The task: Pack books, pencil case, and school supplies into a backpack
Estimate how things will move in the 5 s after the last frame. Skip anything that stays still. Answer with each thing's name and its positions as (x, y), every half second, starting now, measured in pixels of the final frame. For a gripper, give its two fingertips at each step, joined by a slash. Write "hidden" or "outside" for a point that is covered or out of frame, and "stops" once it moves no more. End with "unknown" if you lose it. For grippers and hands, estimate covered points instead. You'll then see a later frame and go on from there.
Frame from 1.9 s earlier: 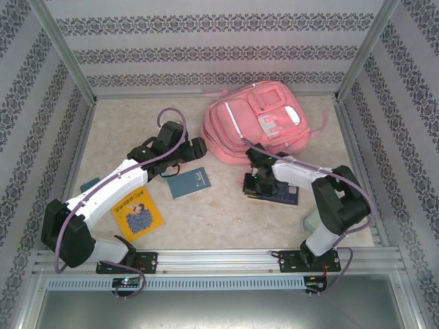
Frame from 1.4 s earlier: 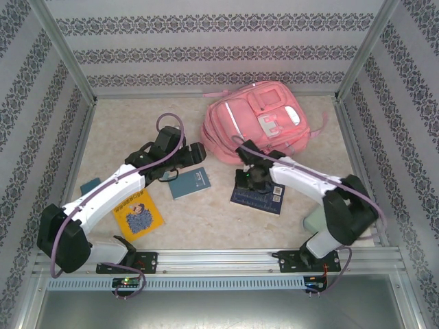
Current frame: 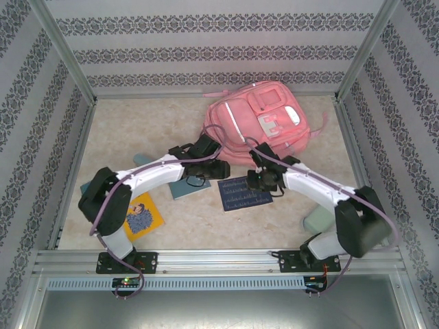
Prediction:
navy blue book: (245, 193) (244, 192) (240, 190) (241, 192) (241, 191) (241, 189) (242, 185) (244, 184) (233, 175) (203, 162) (190, 160)
robot's left gripper: (211, 165)/(223, 165) (222, 168)/(233, 170) (220, 181)/(230, 182) (220, 187)/(230, 188) (219, 186)/(229, 186) (221, 186)/(229, 185) (238, 173)/(243, 170) (237, 175)/(238, 174) (225, 169)/(227, 169) (190, 155)/(192, 155) (177, 155)/(179, 155)
robot's right gripper: (250, 186)/(253, 186) (258, 208)/(261, 208) (261, 190)/(263, 190) (259, 193)/(266, 195) (254, 195)/(258, 197) (254, 194)/(256, 195) (254, 192)/(257, 193) (255, 192)/(261, 193) (252, 159)/(262, 159) (231, 133)/(238, 131) (225, 132)/(231, 129)

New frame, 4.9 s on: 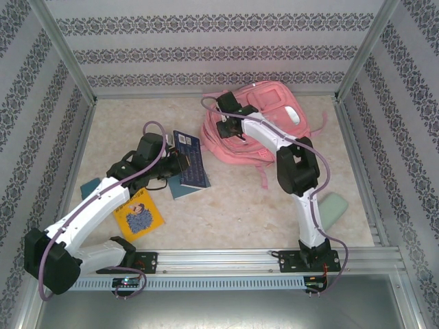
navy blue book: (190, 160) (191, 161) (207, 140) (217, 126) hidden hidden hidden hidden hidden hidden hidden
robot's left gripper: (178, 155)/(180, 154) (179, 156)/(182, 155) (194, 135)/(196, 134) (215, 114)/(217, 113) (239, 117)/(240, 115) (245, 114)/(249, 112) (231, 125)/(245, 118) (227, 128)/(240, 124) (231, 123)/(242, 118) (234, 121)/(243, 116) (244, 121)/(252, 116)
robot's right gripper: (224, 130)/(232, 128) (229, 130)/(229, 130) (241, 108)/(241, 108) (243, 107)/(243, 107) (242, 106)/(242, 106) (251, 103)/(251, 103) (251, 107)/(251, 107) (249, 110)/(249, 110) stops

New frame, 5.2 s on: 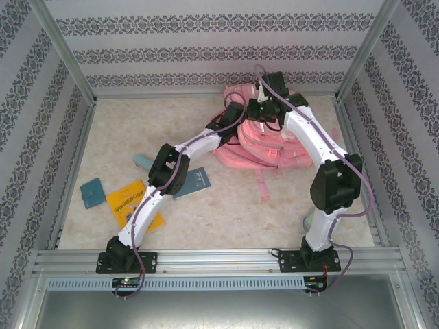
yellow book: (135, 210) (135, 210) (135, 210) (135, 210) (135, 210) (135, 210) (135, 210) (135, 210) (143, 204) stops
robot's left gripper: (250, 122)/(257, 117) (239, 126)/(251, 121) (213, 130)/(227, 124) (179, 133)/(195, 127) (126, 166)/(147, 154) (100, 212)/(119, 193) (105, 227)/(120, 206) (110, 228)/(122, 209) (123, 220)/(132, 204) (126, 219)/(134, 207) (127, 219)/(130, 214)
robot's right gripper: (248, 112)/(248, 112) (249, 114)/(249, 114) (251, 114)/(251, 114) (239, 121)/(247, 122) (213, 140)/(224, 139) (174, 172)/(184, 168) (156, 191)/(164, 187) (152, 198)/(159, 195) (154, 198)/(161, 195) stops

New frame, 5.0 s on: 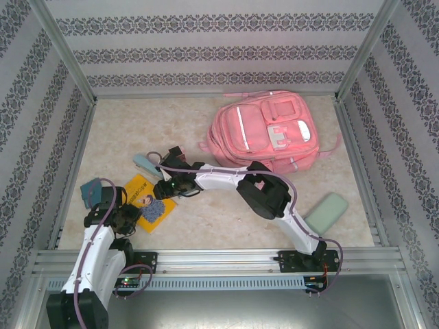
yellow book: (145, 203) (143, 202) (144, 202) (161, 163) (205, 129) (218, 118) (218, 111) (209, 114) (186, 122) (183, 134) (182, 135)
robot's left gripper: (127, 219)/(130, 214) (126, 219)/(129, 214) (121, 219)/(129, 206) (117, 182)/(125, 165) (153, 142)/(161, 128) (191, 125)/(198, 113) (199, 115)/(201, 106) (196, 111)/(197, 108) (166, 118)/(167, 116) (164, 130)/(167, 128) (164, 131)/(166, 129)
robot's right gripper: (155, 195)/(162, 193) (149, 194)/(155, 193) (150, 201)/(152, 201) (168, 165)/(171, 165) (210, 133)/(212, 134) (225, 123)/(227, 125) (224, 116)/(224, 118) (222, 120)/(224, 124) (231, 119)/(238, 121) (227, 131)/(237, 129) (232, 132)/(233, 132)

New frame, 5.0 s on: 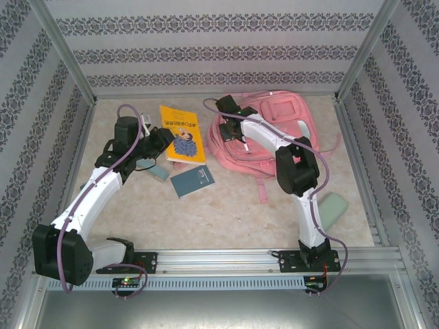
yellow book: (182, 135) (188, 136) (219, 137) (229, 137) (240, 136) hidden hidden hidden hidden hidden hidden
pink backpack: (263, 133) (257, 132) (252, 131) (251, 131) (250, 131) (250, 132) (252, 135) (254, 137) stops
robot's left gripper: (164, 131)/(166, 129) (170, 132)/(172, 130) (202, 131)/(204, 129) (227, 120)/(229, 118) (243, 126)/(246, 123) (229, 135)/(244, 126) (205, 133)/(225, 123) (165, 154)/(186, 144) (146, 178)/(168, 168) (155, 191)/(171, 181) (162, 187)/(178, 177)
robot's right gripper: (232, 132)/(233, 132) (240, 110)/(240, 110) (245, 101)/(245, 101) (243, 102)/(243, 102) (245, 102)/(245, 102) (246, 102)/(246, 102) (248, 106)/(248, 106) (239, 118)/(249, 118) (209, 153)/(219, 151) (200, 171)/(207, 170) (202, 175)/(209, 174)

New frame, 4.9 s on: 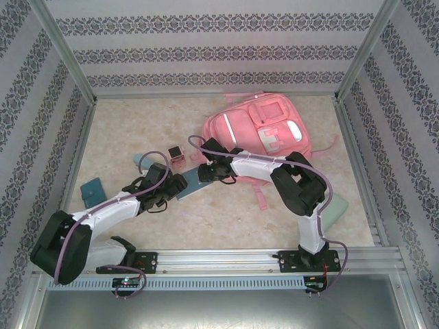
teal notebook: (191, 182) (191, 182) (188, 184) (183, 183) (179, 179) (178, 174) (177, 170) (183, 159) (207, 139) hidden hidden
robot's left gripper: (161, 187)/(177, 177) (164, 188)/(179, 178) (164, 188)/(178, 177) (163, 178)/(175, 168) (172, 174)/(175, 171) (168, 169)/(170, 167) (167, 166)/(170, 164) (171, 155)/(174, 153) (192, 135)/(195, 133) (232, 121)/(235, 119) (251, 123)/(254, 121)
robot's right gripper: (202, 175)/(210, 174) (201, 176)/(208, 175) (197, 180)/(204, 179) (195, 178)/(202, 177) (192, 182)/(199, 181) (210, 142)/(218, 140) (219, 145)/(227, 143) (226, 135)/(226, 135) (242, 108)/(242, 108) (244, 106)/(244, 106) (247, 104)/(247, 104)

